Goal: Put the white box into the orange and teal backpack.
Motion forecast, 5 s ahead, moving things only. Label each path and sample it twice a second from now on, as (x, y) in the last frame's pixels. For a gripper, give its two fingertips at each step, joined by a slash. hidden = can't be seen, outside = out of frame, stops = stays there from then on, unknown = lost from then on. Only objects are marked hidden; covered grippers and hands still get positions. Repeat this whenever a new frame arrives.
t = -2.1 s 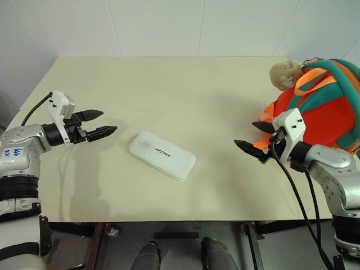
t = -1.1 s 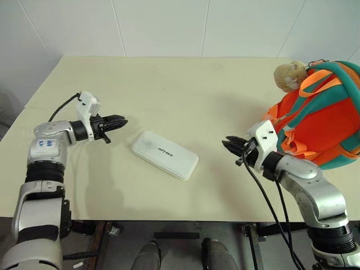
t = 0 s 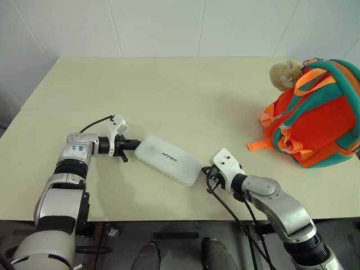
white plastic box: (169, 160) (169, 161) (173, 163) (178, 165) (184, 169) (185, 170) stops
left gripper: (141, 142)/(141, 145) (141, 144)/(141, 147) (143, 148)/(143, 151) (145, 154)/(146, 157) (148, 161)/(149, 164) (147, 163)/(148, 165) (150, 162)/(151, 164) (149, 167)/(150, 169) (146, 167)/(146, 169) (146, 162)/(144, 170) (146, 158)/(142, 171)
right gripper: (201, 169)/(203, 168) (209, 169)/(212, 167) (212, 167)/(214, 165) (214, 163)/(216, 161) (220, 160)/(222, 159) (229, 166)/(232, 165) (220, 170)/(222, 168) (221, 167)/(223, 164) (223, 168)/(225, 166) (225, 164)/(233, 159) (227, 159)/(240, 151)

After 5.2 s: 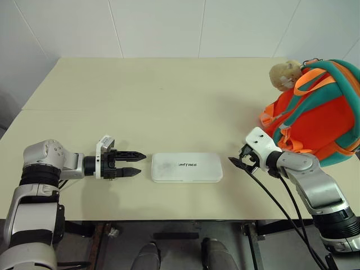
white plastic box: (187, 168) (188, 168) (188, 166) (189, 165) (189, 158) (188, 153) (189, 153) (186, 146) (152, 114) (148, 102) (143, 90)
orange and teal backpack: (319, 114) (321, 115) (324, 117) (325, 118) (326, 118) (323, 116) (319, 114) (315, 110) (294, 106) (269, 117) (245, 128)
beige plush hamster keychain: (286, 75) (288, 76) (291, 78) (292, 78) (294, 78) (291, 77) (286, 75) (285, 73) (256, 70) (221, 97) (187, 124)
left gripper: (146, 156)/(141, 171) (159, 154)/(154, 169) (166, 152)/(161, 167) (171, 155)/(166, 165) (171, 151)/(167, 159) (169, 147)/(166, 155) (170, 146)/(167, 154) (167, 140)/(164, 148) (138, 113)/(136, 119) (132, 101)/(130, 106) (127, 90)/(125, 94)
right gripper: (228, 157)/(243, 148) (220, 158)/(236, 149) (221, 159)/(235, 149) (223, 158)/(236, 148) (240, 147)/(258, 139) (272, 136)/(297, 134) (286, 110)/(294, 111) (273, 91)/(278, 92) (242, 77)/(247, 77) (231, 109)/(235, 108) (219, 140)/(222, 138)

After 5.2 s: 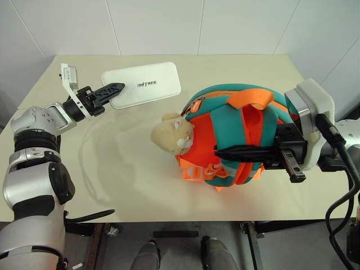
white plastic box: (142, 85) (138, 73) (143, 97) (153, 102) (159, 100) (181, 116) hidden hidden hidden hidden hidden
orange and teal backpack: (235, 133) (232, 130) (233, 130) (233, 130) (232, 128) (232, 129) (232, 130) (232, 131) (224, 129) (218, 128) (218, 128)
beige plush hamster keychain: (173, 134) (175, 128) (179, 130) (180, 130) (180, 129) (176, 135) (177, 135) (181, 137) stops
left gripper: (125, 85)/(123, 89) (112, 77)/(110, 80) (117, 97)/(115, 100) (129, 102)/(125, 98) (137, 98)/(134, 87) (164, 114)/(162, 101) (188, 119)/(187, 106) (200, 121)/(200, 109) (176, 122)/(177, 101) (164, 137)/(164, 107) (170, 151)/(167, 119)
right gripper: (214, 153)/(217, 151) (215, 152)/(217, 150) (214, 150)/(217, 148) (214, 148)/(216, 147) (213, 147)/(215, 146) (211, 148)/(213, 147) (209, 147)/(211, 146) (208, 146)/(210, 144) (207, 145)/(209, 143) stops

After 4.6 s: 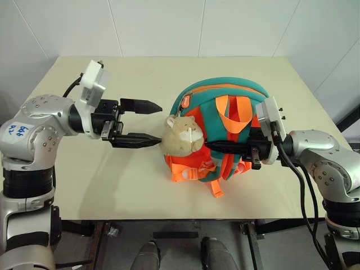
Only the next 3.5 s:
orange and teal backpack: (218, 128) (218, 128) (217, 128) (217, 127) (216, 128) (217, 130) (224, 133) (226, 135)
beige plush hamster keychain: (182, 136) (182, 136) (180, 131) (167, 116) (152, 127) (152, 140) (158, 140) (160, 144)
left gripper: (162, 140)/(163, 109) (172, 154)/(168, 121) (175, 142)/(173, 121) (161, 117)/(160, 107) (150, 127)/(149, 120) (152, 141)/(150, 132) (154, 137)/(149, 120) (150, 130)/(142, 106)
right gripper: (204, 145)/(206, 143) (204, 145)/(206, 143) (203, 145)/(206, 143) (202, 146)/(204, 144) (201, 148)/(203, 146) (203, 151)/(205, 149) (233, 163)/(239, 152) (273, 177)/(282, 150)

